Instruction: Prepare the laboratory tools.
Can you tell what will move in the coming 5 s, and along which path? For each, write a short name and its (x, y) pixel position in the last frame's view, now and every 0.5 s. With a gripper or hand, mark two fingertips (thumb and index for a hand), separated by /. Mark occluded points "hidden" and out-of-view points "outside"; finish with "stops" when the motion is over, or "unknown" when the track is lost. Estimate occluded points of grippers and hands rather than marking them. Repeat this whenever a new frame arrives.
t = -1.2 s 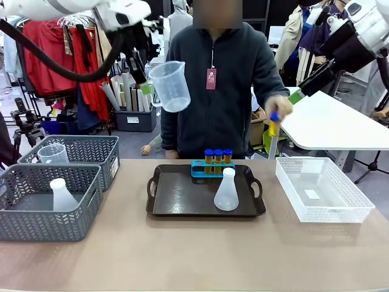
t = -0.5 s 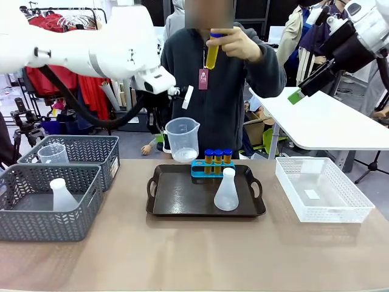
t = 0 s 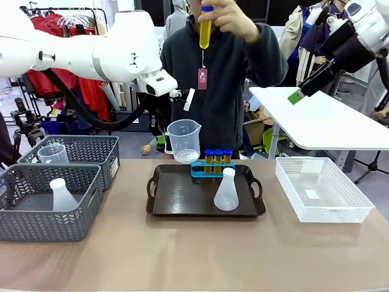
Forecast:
clear plastic measuring jug: (184, 141) (187, 151) (188, 170) (187, 180) (185, 183) stops
blue-capped test tube of yellow liquid: (205, 27) (202, 9) (204, 5) (204, 5) (205, 10) (207, 35) (199, 96) (198, 142) (199, 161) stops
hand on the right: (207, 13)/(202, 2) outside outside outside outside (210, 19)/(203, 11) (202, 88)/(196, 82) (200, 132)/(195, 133) (202, 150)/(197, 152) (227, 130)/(216, 128) (236, 149)/(239, 154)
robot's left gripper: (163, 143)/(164, 140) (167, 152)/(168, 150) (169, 170)/(170, 168) (168, 179)/(169, 177) (167, 182)/(168, 178) (164, 180)/(169, 170) (159, 171)/(164, 157) (157, 164)/(162, 150) (158, 161)/(161, 148) (159, 162)/(163, 148) (158, 157)/(161, 144)

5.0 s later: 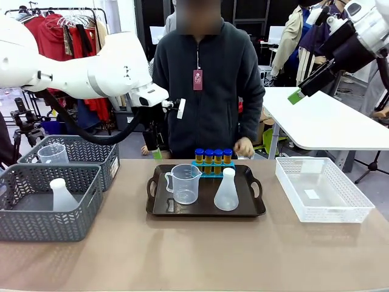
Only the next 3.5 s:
robot's left gripper: (158, 157)/(161, 144) (154, 131)/(152, 120) (155, 110)/(151, 104) (150, 94)/(148, 85) (145, 89)/(144, 77) stops

